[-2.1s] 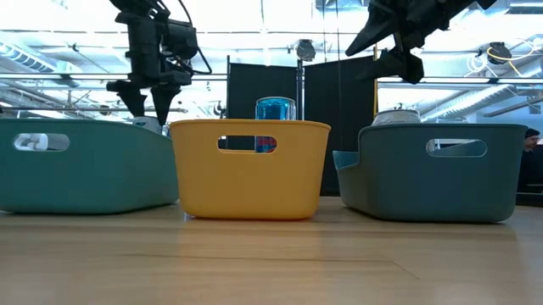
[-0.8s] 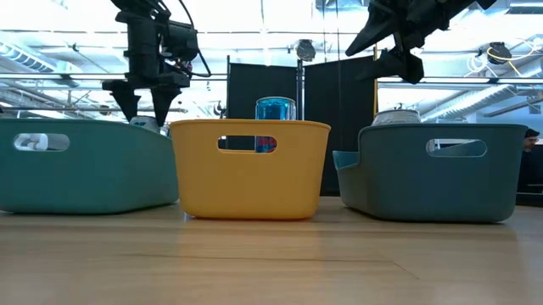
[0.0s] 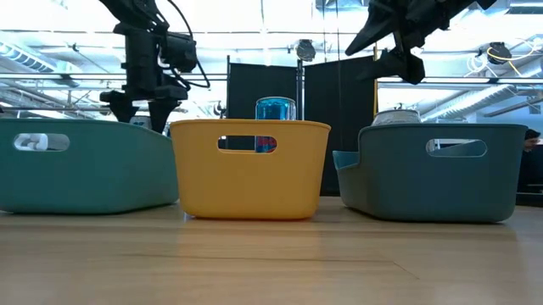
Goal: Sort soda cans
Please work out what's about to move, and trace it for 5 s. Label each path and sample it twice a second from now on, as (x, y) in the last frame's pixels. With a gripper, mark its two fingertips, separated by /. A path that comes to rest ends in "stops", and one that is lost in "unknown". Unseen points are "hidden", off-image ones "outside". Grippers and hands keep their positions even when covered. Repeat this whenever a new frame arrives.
tall silver can with teal lettering: (143, 153) (139, 124) (136, 95) (133, 65) (138, 65) (116, 97) (115, 123) (119, 140) stops
robot's left gripper: (133, 136)/(158, 136) (134, 136)/(154, 136) (120, 110)/(144, 107) (112, 58)/(133, 37) (117, 58)/(141, 35) (101, 84)/(131, 72) (104, 103)/(135, 98) (108, 114)/(138, 113) (108, 116)/(138, 116) (107, 116)/(145, 114) (92, 100)/(132, 95)
robot's right gripper: (342, 62)/(352, 85) (342, 62)/(352, 85) (342, 62)/(352, 84) (344, 62)/(352, 84) (344, 62)/(352, 84) (345, 61)/(352, 83) (345, 62)/(352, 84) (347, 58)/(353, 82) (347, 58)/(353, 82) (348, 57)/(353, 81) (354, 64)/(359, 87)

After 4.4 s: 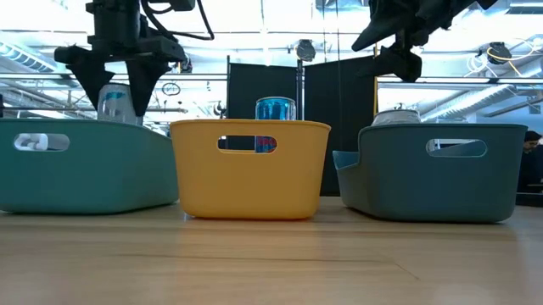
robot's left gripper: (108, 116)/(143, 114) (98, 106)/(137, 102) (99, 86)/(135, 73) (114, 84)/(139, 75) (137, 70)/(147, 63) (116, 67)/(124, 59) (97, 66)/(105, 56) (94, 64)/(103, 53) (98, 63)/(109, 50) (100, 61)/(114, 47) (108, 57)/(123, 42)
robot's right gripper: (348, 58)/(353, 82) (354, 65)/(359, 87) (347, 56)/(354, 81) (309, 9)/(316, 40) (225, 58)/(242, 75) (180, 102)/(199, 110) (172, 134)/(194, 137) (201, 153)/(220, 150) (234, 156)/(246, 150) (255, 131)/(264, 132) (244, 92)/(255, 102)

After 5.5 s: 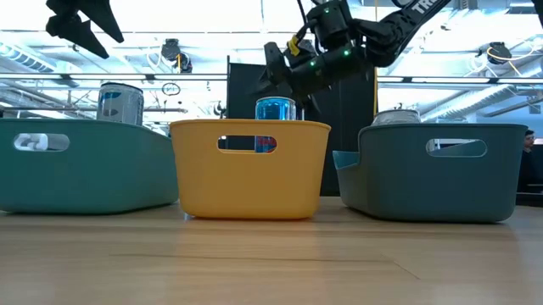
slim blue and silver Red Bull can: hidden hidden hidden hidden hidden hidden (227, 86) (246, 59) (243, 69) (240, 106) (238, 136)
robot's right gripper: (247, 101)/(261, 114) (244, 104)/(261, 117) (194, 135)/(213, 138) (171, 147)/(193, 147) (173, 145)/(190, 147) (180, 135)/(193, 137) (215, 71)/(228, 78) (241, 37)/(254, 48) (237, 43)/(249, 56) (228, 81)/(239, 89) (226, 111)/(238, 116)

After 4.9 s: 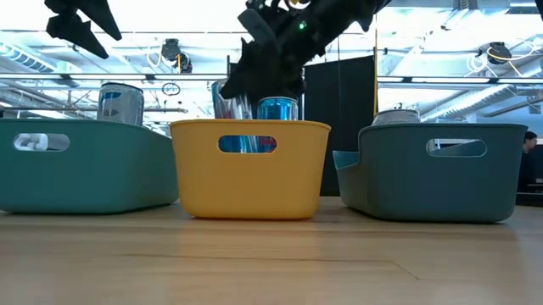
slim blue and silver Red Bull can: (238, 131) (238, 152) stops
robot's right gripper: (225, 106)/(237, 112) (225, 127)/(242, 133) (228, 103)/(244, 113) (210, 70)/(228, 84) (214, 50)/(230, 69) (213, 44)/(230, 79) (213, 29)/(233, 55) (191, 89)/(217, 105) (182, 149)/(209, 151) (175, 148)/(202, 151) (173, 158)/(199, 162)

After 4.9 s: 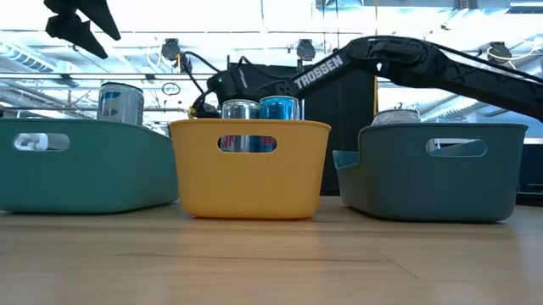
short white and blue can: hidden hidden hidden (229, 54) (308, 0) (384, 0) (391, 58) (390, 131) (379, 154) stops
dark teal plastic basket: (433, 173) (433, 173) (433, 173) (433, 173) (433, 173) (433, 173) (433, 173) (433, 173) (422, 173) stops
robot's right gripper: (173, 157)/(200, 161) (178, 156)/(201, 159) (179, 147)/(198, 151) (209, 51)/(226, 62) outside outside (362, 33)/(392, 54) (362, 109)/(392, 120) (347, 138)/(378, 144) (339, 137)/(376, 144) (345, 105)/(380, 105)

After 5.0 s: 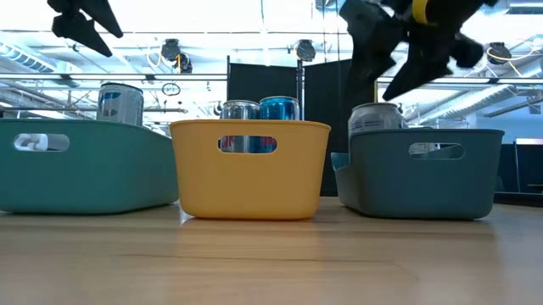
slim blue and silver Red Bull can: hidden hidden hidden hidden hidden hidden hidden hidden hidden (375, 23) (295, 45)
robot's left gripper: (111, 55)/(122, 38) (112, 55)/(122, 37) (118, 51)/(130, 30) (126, 46)/(135, 17) (135, 61)/(149, 39) (133, 61)/(146, 39) stops
robot's right gripper: (345, 105)/(380, 105) (329, 34)/(364, 40) outside/(383, 21) outside outside outside outside outside outside outside (295, 1)/(316, 27)

